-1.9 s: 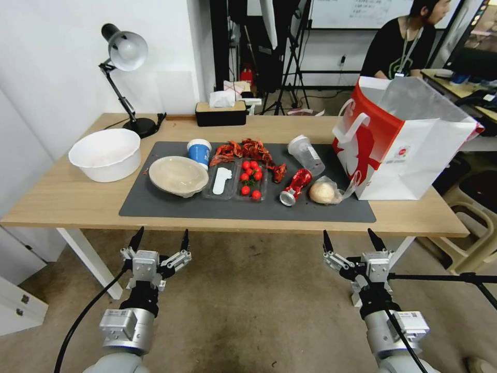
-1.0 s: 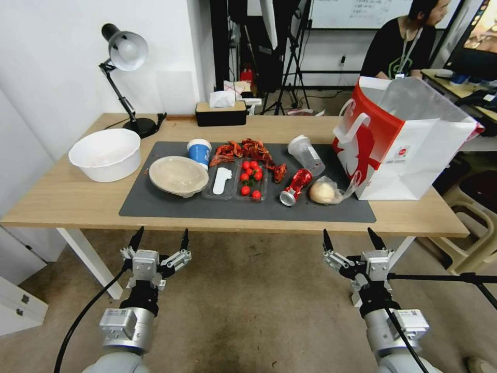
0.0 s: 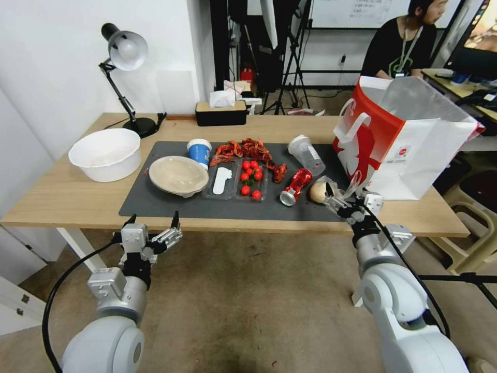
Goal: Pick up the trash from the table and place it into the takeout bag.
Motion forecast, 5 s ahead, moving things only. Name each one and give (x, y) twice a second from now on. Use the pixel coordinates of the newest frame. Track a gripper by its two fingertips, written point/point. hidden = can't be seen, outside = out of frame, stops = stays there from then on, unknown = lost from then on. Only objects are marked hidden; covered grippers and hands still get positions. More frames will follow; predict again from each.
bun in clear plastic bag: (326, 191) (325, 191) (325, 189) (330, 170) (362, 107) (426, 79) (426, 96) hidden hidden hidden hidden
robot's right gripper: (363, 188)/(328, 184) (345, 192)/(313, 187) (331, 193)/(312, 191) (326, 188)/(322, 187) (372, 96)/(370, 95) (426, 85)/(424, 84) (435, 103)/(420, 95) (447, 84)/(416, 63) (385, 111)/(347, 109) (368, 202)/(326, 201) (362, 233)/(320, 230)

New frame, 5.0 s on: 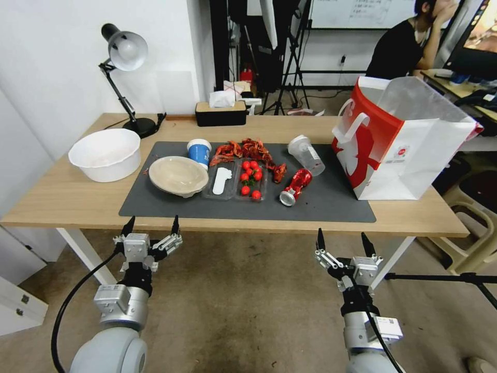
crushed red can: (296, 187) (296, 187) (296, 187) (297, 185) (301, 179) (331, 156) (401, 109) (443, 80) hidden hidden hidden
robot's right gripper: (362, 233)/(320, 230) (345, 209)/(308, 203) (314, 194)/(282, 189) (307, 193)/(281, 188) (302, 194)/(286, 191) (317, 161)/(301, 157) (391, 84)/(372, 78) (443, 101)/(415, 88) (419, 88)/(385, 70) (363, 158)/(321, 161) (357, 227)/(316, 228)

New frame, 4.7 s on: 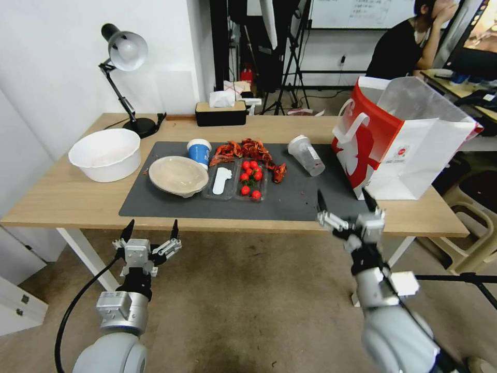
clear plastic cup: (306, 155) (306, 155) (306, 155) (306, 155) (306, 155) (306, 154) (306, 153) (323, 133) (367, 85) (393, 56) hidden
robot's right gripper: (362, 188)/(319, 191) (355, 235)/(315, 234) (358, 219)/(319, 216) (352, 169)/(319, 166) (334, 161)/(307, 155) (330, 166)/(305, 161) (319, 167)/(304, 164) (315, 166)/(300, 164) (322, 135)/(306, 133) (380, 94)/(362, 89) (439, 100)/(406, 85)

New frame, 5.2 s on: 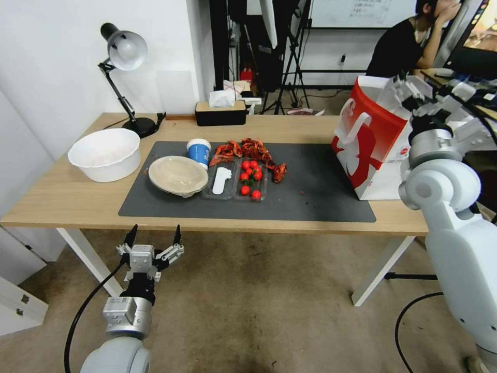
robot's left gripper: (138, 226)/(179, 227) (139, 225)/(180, 226) (139, 226)/(179, 227) (139, 226)/(179, 226) (139, 225)/(179, 226) (154, 201)/(192, 213) (166, 186)/(197, 207) (175, 185)/(192, 201) (176, 186)/(188, 197) (176, 188)/(182, 193) (179, 189)/(180, 190)
robot's right gripper: (435, 80)/(401, 62) (362, 126)/(326, 127) (363, 192)/(323, 194) (360, 217)/(321, 218) (353, 237)/(315, 237) (354, 232)/(316, 231) (351, 230)/(313, 229) stops

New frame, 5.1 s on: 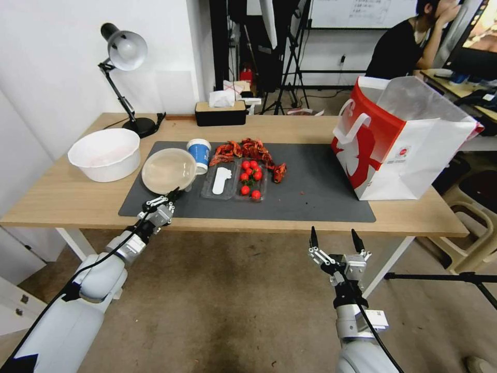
beige bowl with clear lid: (169, 171) (179, 167) (192, 150) (217, 117) (259, 100) (306, 80) (365, 57) (420, 48) (439, 64) (424, 85) hidden
robot's left gripper: (180, 189)/(180, 189) (184, 183)/(184, 183) (195, 164)/(195, 164) (210, 132)/(210, 132) (256, 114)/(256, 114) (298, 94)/(298, 94) (359, 65)/(360, 65) (415, 62)/(415, 62) (436, 76)/(436, 76) (420, 92)/(422, 94) (396, 74)/(415, 94)
robot's right gripper: (351, 230)/(313, 228) (352, 230)/(314, 228) (355, 230)/(316, 227) (356, 230)/(317, 227) (362, 229)/(322, 225) (363, 228)/(323, 224) (366, 227)/(327, 223) stops

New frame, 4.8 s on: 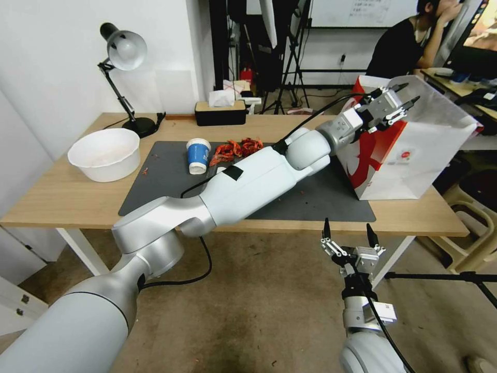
robot's left gripper: (409, 84)/(420, 97) (351, 72)/(378, 97) (272, 87)/(300, 107) (223, 107)/(252, 124) (172, 133)/(203, 147) (146, 166)/(179, 177) (130, 191)/(165, 199) (125, 210)/(161, 216) (124, 217)/(159, 222) (152, 196)/(185, 202) (163, 175)/(193, 180)
robot's right gripper: (367, 225)/(327, 219) (367, 223)/(327, 218) (365, 222)/(325, 218) (361, 222)/(321, 218) (357, 224)/(318, 220) stops

